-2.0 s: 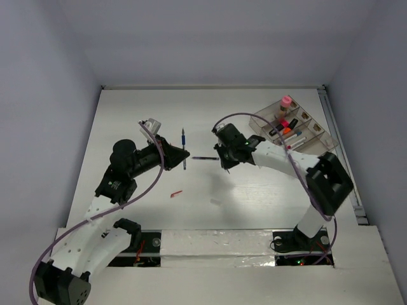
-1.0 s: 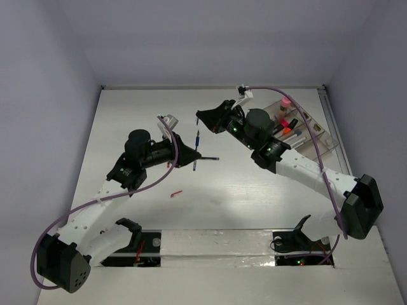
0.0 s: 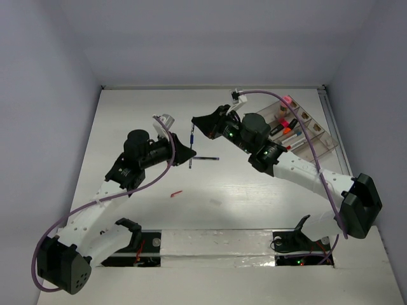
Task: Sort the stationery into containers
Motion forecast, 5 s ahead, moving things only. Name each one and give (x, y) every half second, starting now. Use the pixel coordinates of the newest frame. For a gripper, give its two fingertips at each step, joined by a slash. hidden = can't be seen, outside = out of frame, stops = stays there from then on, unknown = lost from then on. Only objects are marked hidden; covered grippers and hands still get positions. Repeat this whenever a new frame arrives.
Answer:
blue pen: (191, 148) (189, 147) (190, 147) (190, 147) (190, 147) (189, 147) (191, 156) (192, 158) (192, 145) (190, 130) (201, 151)
blue pen cap: (193, 124) (195, 123) (191, 126) (191, 122) (191, 122) (189, 128) (193, 137) (197, 139) (190, 128) (185, 115) (198, 136)
robot's left gripper: (194, 151)/(195, 151) (192, 149)/(193, 149) (193, 150)/(194, 151) (193, 150)/(194, 151) (193, 150)/(194, 150) (192, 150)/(193, 150) (193, 158)/(194, 158) (194, 160)/(195, 160) (199, 157)/(200, 158) (194, 127)/(195, 127) (206, 155)/(206, 156)
robot's right gripper: (193, 118)/(194, 117) (195, 116)/(196, 116) (190, 120)/(191, 120) (191, 116)/(192, 116) (191, 116)/(192, 116) (188, 124)/(189, 124) (192, 136)/(193, 135) (195, 139)/(196, 139) (195, 146)/(196, 146) (203, 172)/(204, 171) (210, 144)/(218, 135)

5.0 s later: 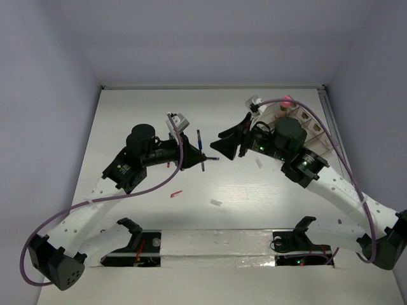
blue pen: (201, 151) (203, 152) (218, 142) (281, 118) (311, 148) (309, 158) hidden (309, 158) stops
blue pen cap: (198, 136) (201, 137) (219, 126) (283, 98) hidden (314, 151) hidden (314, 151) stops
robot's left gripper: (206, 155)/(206, 156) (208, 158)/(209, 159) (204, 152)/(213, 166) (184, 160)/(198, 177) (165, 154)/(183, 169) (164, 153)/(182, 168) (158, 151)/(179, 161) (137, 123)/(163, 129) (100, 107)/(131, 106) (130, 111)/(158, 110) (136, 117)/(162, 118)
robot's right gripper: (210, 144)/(218, 135) (199, 148)/(202, 142) (202, 137)/(203, 135) (296, 109)/(299, 110) (318, 139)/(320, 141) (313, 137)/(322, 148) (235, 134)/(246, 132) (211, 157)/(221, 150) (176, 166)/(186, 157) (168, 154)/(180, 148) (171, 154)/(179, 149)

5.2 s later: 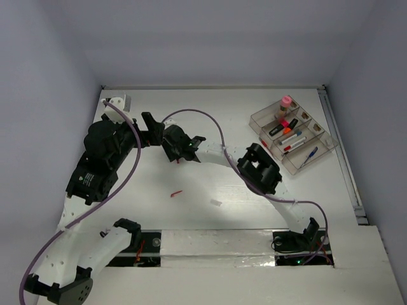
red pen: (175, 152) (175, 152) (175, 152) (175, 152) (176, 149) (178, 141) (182, 137) (188, 137) (192, 138) (192, 141) (189, 144)
robot's left gripper: (137, 123)/(163, 124) (137, 127)/(163, 129) (104, 102)/(133, 108) (112, 118)/(138, 113) (127, 129)/(152, 125) (146, 148)/(168, 149) (163, 148)/(176, 151) (179, 145)/(189, 148) (194, 143)/(200, 145) (199, 146)/(200, 146) (193, 148)/(194, 149)
robot's right gripper: (171, 154)/(179, 149) (172, 154)/(183, 148) (172, 144)/(182, 137) (171, 146)/(181, 140) (174, 149)/(177, 147) (174, 147)/(174, 147) (182, 124)/(182, 124) (190, 133)/(190, 133) (191, 132)/(191, 132) (192, 137)/(192, 137) (195, 144)/(199, 142)

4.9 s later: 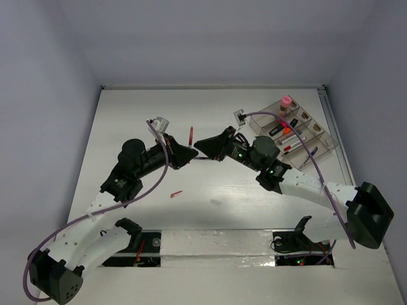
red pen: (190, 145) (185, 142) (178, 140) (167, 136) (164, 135) (165, 136) (169, 137) (177, 141) (183, 145) stops
clear pen cap: (216, 203) (216, 203) (216, 203) (216, 203) (216, 203) hidden hidden hidden (203, 121) (193, 115) (188, 118)
robot's left gripper: (196, 150)/(197, 151) (191, 147)/(192, 148) (184, 144)/(186, 145) (171, 139)/(173, 140) (169, 139)/(170, 140) (169, 139)/(170, 140) (172, 141)/(173, 141) (185, 147)/(186, 148) (190, 151)/(191, 152) stops
robot's right gripper: (194, 142)/(197, 141) (200, 147)/(205, 143) (213, 183)/(221, 177) (211, 201)/(220, 192) (209, 207)/(216, 199) (213, 201)/(215, 199) (213, 184)/(215, 183) (214, 142)/(216, 141) (199, 111)/(202, 110) (193, 108)/(195, 107) (187, 113)/(189, 112)

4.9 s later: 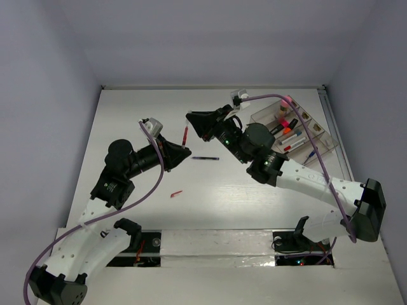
red pen: (183, 144) (182, 143) (181, 142) (180, 144) (180, 148) (182, 150) (185, 141) (179, 113) (182, 131) (191, 148) (192, 149)
clear pen cap: (188, 118) (187, 118) (184, 121) (182, 124) (182, 128) (186, 131) (189, 122) (182, 90) (184, 111) (196, 128) (196, 130)
robot's left gripper: (189, 149)/(190, 150) (189, 148)/(189, 149) (187, 148)/(188, 149) (185, 151)/(186, 152) (184, 152)/(185, 153) (187, 157)/(188, 158) (191, 154)/(192, 155) (185, 110)/(186, 111) (191, 143)/(192, 144) (198, 156)/(199, 157) (199, 156)/(199, 157)
robot's right gripper: (187, 113)/(189, 112) (186, 114)/(188, 113) (182, 117)/(184, 116) (180, 122)/(182, 121) (180, 126)/(182, 125) (185, 133)/(187, 132) (190, 131)/(192, 131) (191, 189)/(191, 189) (207, 153)/(218, 143) (190, 132)/(199, 118) (186, 132)/(191, 124)

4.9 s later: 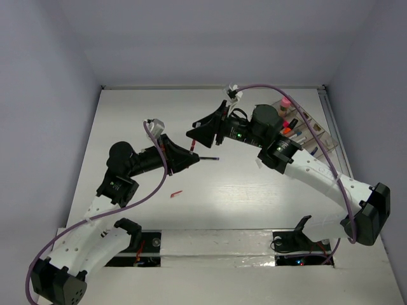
red pen: (192, 149) (193, 149) (196, 143) (202, 139) (206, 139) (238, 129) (287, 128) (299, 141) (307, 149) hidden hidden
clear pen cap: (196, 130) hidden hidden hidden hidden hidden hidden hidden (315, 142) hidden hidden
robot's left gripper: (199, 156)/(199, 157) (199, 156)/(200, 157) (200, 152)/(201, 153) (209, 145)/(210, 146) (208, 143)/(209, 145) (191, 149)/(202, 167) (178, 155)/(193, 170) (172, 154)/(189, 169) (171, 153)/(188, 168) (170, 152)/(188, 167) (157, 147)/(178, 156)
robot's right gripper: (186, 133)/(192, 125) (187, 128)/(189, 126) (191, 126)/(191, 124) (196, 116)/(197, 115) (198, 116)/(199, 114) (225, 93)/(227, 93) (317, 114)/(318, 116) (325, 127)/(327, 129) (321, 133)/(326, 139) (300, 127)/(305, 131) (216, 146)/(226, 140)

